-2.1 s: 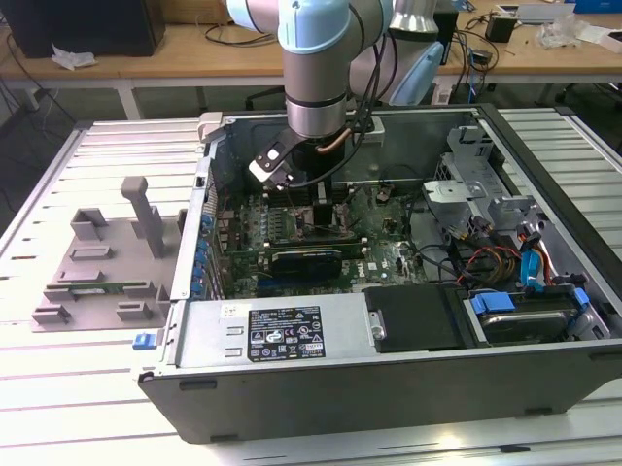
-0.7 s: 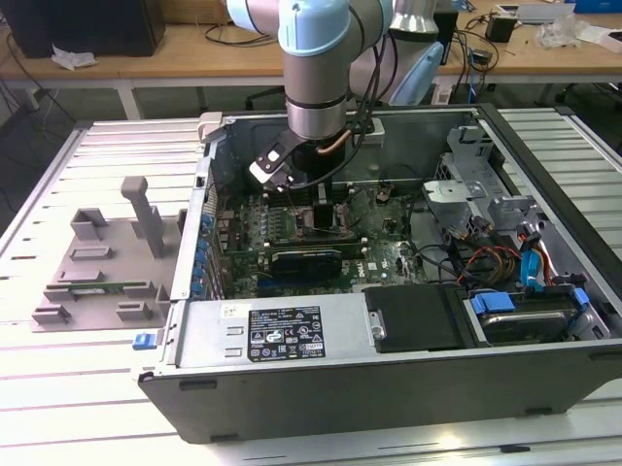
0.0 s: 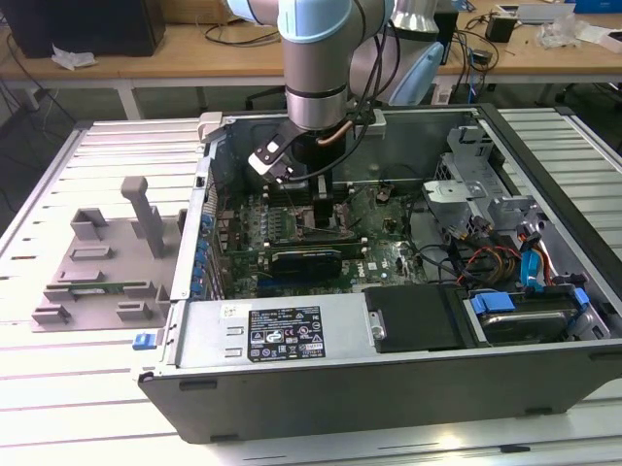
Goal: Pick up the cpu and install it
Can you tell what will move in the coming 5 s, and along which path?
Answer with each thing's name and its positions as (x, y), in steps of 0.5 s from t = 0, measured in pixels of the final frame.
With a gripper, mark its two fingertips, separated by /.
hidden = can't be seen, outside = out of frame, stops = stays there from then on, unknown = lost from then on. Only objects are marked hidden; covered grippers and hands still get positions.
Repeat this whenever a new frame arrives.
gripper: (322, 228)/(320, 206) (321, 219)/(321, 218) (321, 219)/(321, 219) (321, 220)/(321, 220) (321, 220)/(321, 220) (321, 218)/(321, 218) (321, 210)/(321, 209) (322, 200)/(322, 200) stops

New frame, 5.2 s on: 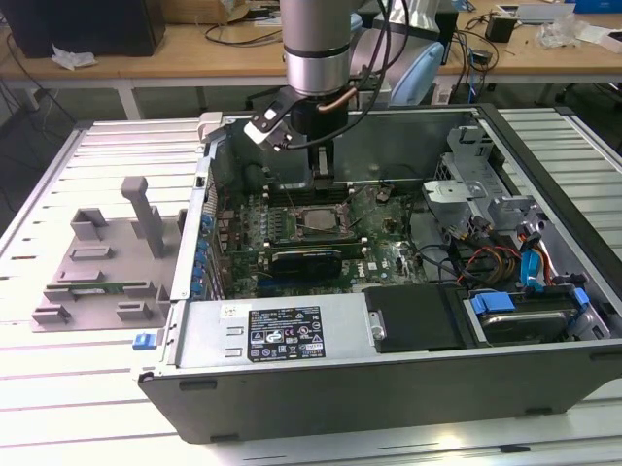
gripper: (322, 198)/(322, 198) (322, 190)/(322, 190) (324, 186)/(324, 185) (334, 185)/(334, 185) (346, 185)/(346, 185) (357, 185)/(356, 185) (369, 186)/(369, 186) (380, 189)/(380, 189) (387, 193)/(387, 193) (386, 199)/(386, 199) (385, 201)/(385, 201)

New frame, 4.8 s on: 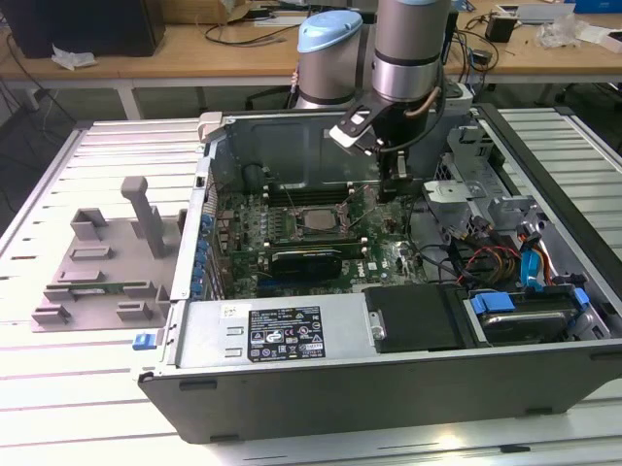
metal CPU socket retention frame: (358, 207) (358, 207) (357, 206) (357, 206) (352, 205) (347, 203) (342, 202) (329, 211) (321, 217) stops
gripper: (386, 201)/(386, 201) (382, 202)/(382, 201) (380, 202)/(380, 202) (378, 202)/(378, 202) (369, 202)/(369, 202) (362, 202)/(362, 202) (353, 202)/(353, 202) (351, 202)/(351, 202) (350, 203)/(350, 203) (347, 206)/(347, 206) (341, 207)/(341, 207)

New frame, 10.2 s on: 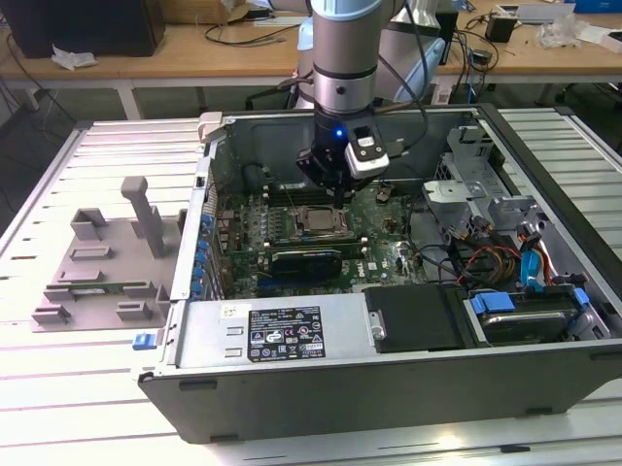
gripper: (339, 207)/(339, 207) (339, 207)/(339, 207) (338, 209)/(338, 209) (331, 212)/(331, 212) (320, 215)/(320, 215) (315, 216)/(314, 216) (310, 219)/(310, 220) (306, 221)/(306, 221) stops

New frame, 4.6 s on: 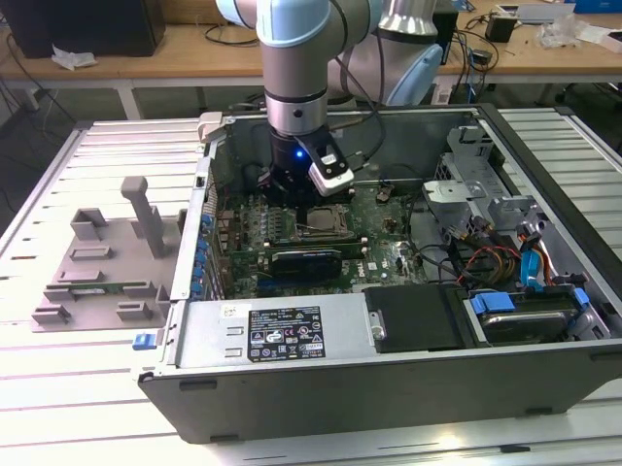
gripper: (303, 223)/(302, 223) (303, 224)/(302, 224) (303, 224)/(302, 224) (303, 219)/(302, 219) (303, 212)/(302, 212) (303, 206)/(302, 207) (303, 200)/(302, 200) (305, 199)/(305, 199) (312, 199)/(312, 199) (322, 199)/(322, 200) (322, 201)/(322, 201)

